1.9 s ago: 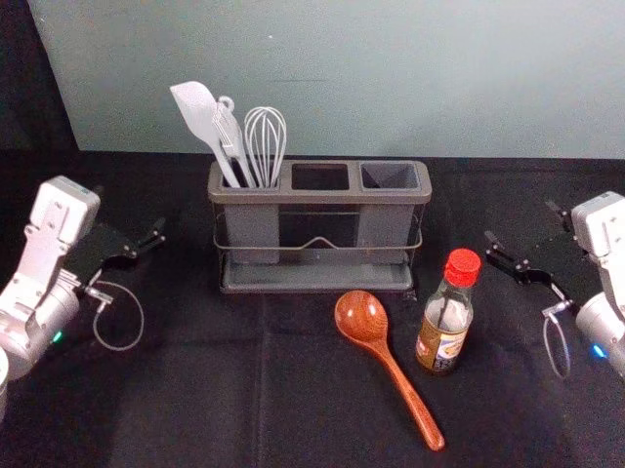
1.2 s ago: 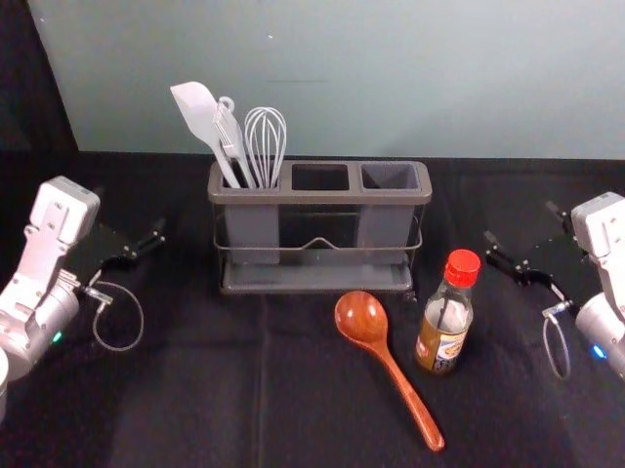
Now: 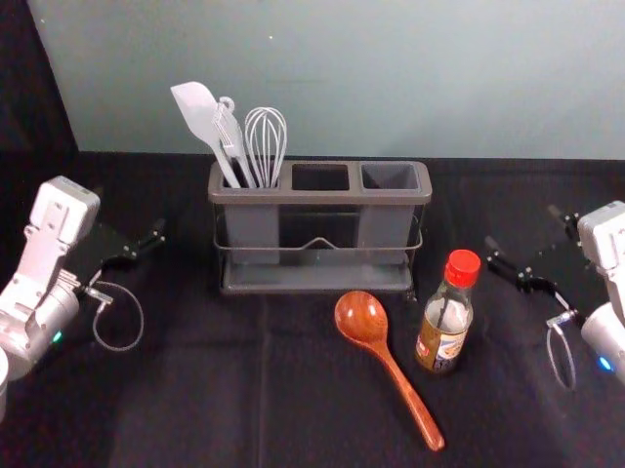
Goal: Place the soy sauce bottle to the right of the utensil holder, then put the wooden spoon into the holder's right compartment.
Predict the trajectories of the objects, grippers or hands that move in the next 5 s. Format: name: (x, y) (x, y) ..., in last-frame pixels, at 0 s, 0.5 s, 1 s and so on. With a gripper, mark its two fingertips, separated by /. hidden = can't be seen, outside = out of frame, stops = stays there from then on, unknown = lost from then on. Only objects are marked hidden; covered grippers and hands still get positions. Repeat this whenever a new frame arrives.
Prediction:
soy sauce bottle with red cap: (447, 315) (447, 315) (447, 315) (447, 315) (447, 315) (447, 315) (451, 309) (467, 280) (481, 253) (479, 234) (465, 221)
robot's right gripper: (489, 243)/(547, 212) (504, 269)/(565, 233) (506, 305)/(566, 265) (461, 311)/(515, 268) (421, 279)/(473, 241) (421, 274)/(462, 244) (440, 272)/(461, 257) (455, 248)/(477, 232) (476, 207)/(499, 191) (480, 188)/(503, 177) (467, 172)/(487, 164)

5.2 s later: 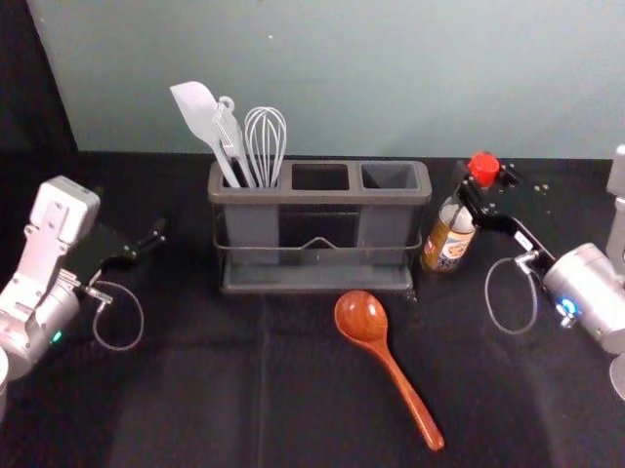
soy sauce bottle with red cap: (458, 216) (452, 216) (445, 216) (440, 217) stops
robot's right gripper: (458, 170)/(479, 162) (447, 166)/(467, 159) (444, 169)/(464, 162) (439, 165)/(478, 151) (445, 159)/(502, 136) (428, 201)/(486, 168) (367, 292)/(416, 250) (358, 305)/(407, 264) (359, 302)/(408, 261) (357, 356)/(406, 316) (372, 358)/(428, 322)

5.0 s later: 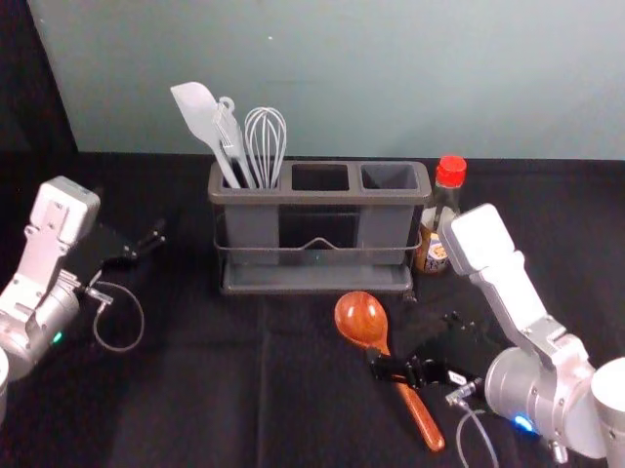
wooden spoon: (384, 357) (384, 357) (384, 357) (384, 357) (384, 357) (384, 357) (387, 353) (399, 346) (422, 318) (442, 275) (452, 263)
robot's right gripper: (372, 358)/(428, 322) (361, 355)/(413, 322) (345, 347)/(396, 317) (337, 340)/(388, 311) (331, 337)/(382, 308) (331, 335)/(382, 306) (335, 331)/(379, 307) (349, 313)/(393, 288) (362, 290)/(409, 263) (401, 229)/(459, 193) (407, 229)/(469, 192)

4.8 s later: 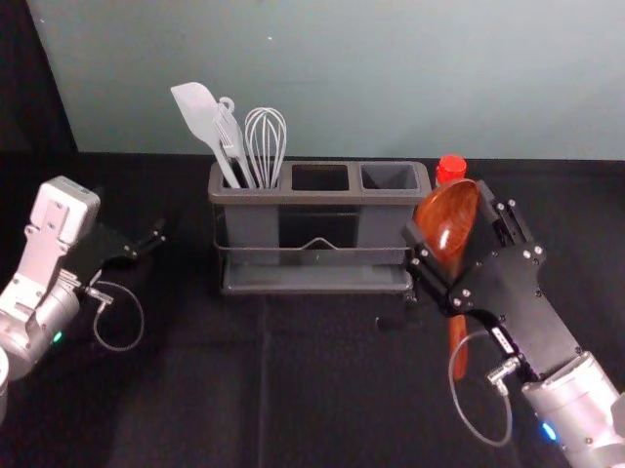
wooden spoon: (451, 263) (452, 263) (449, 256) (449, 179) (432, 100) (416, 85) (400, 70) (394, 91) (391, 122) (389, 152) (380, 163)
robot's right gripper: (407, 228)/(469, 191) (408, 228)/(470, 192) (406, 221)/(468, 184) (409, 140)/(469, 103) (394, 61)/(451, 26) (371, 31)/outside (359, 33)/(411, 2) (357, 53)/(408, 24) (359, 87)/(407, 60) (358, 116)/(405, 90) (355, 123)/(410, 93)

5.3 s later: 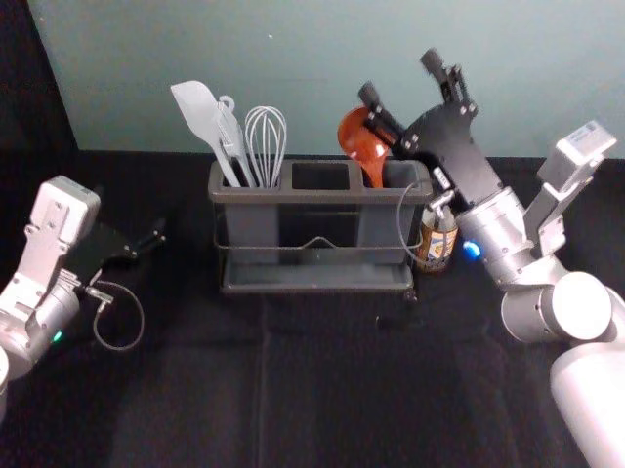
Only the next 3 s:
robot's right gripper: (366, 86)/(427, 54) (457, 60)/(528, 35) (545, 82)/(623, 66) (524, 174)/(590, 161) (515, 194)/(578, 181) stops

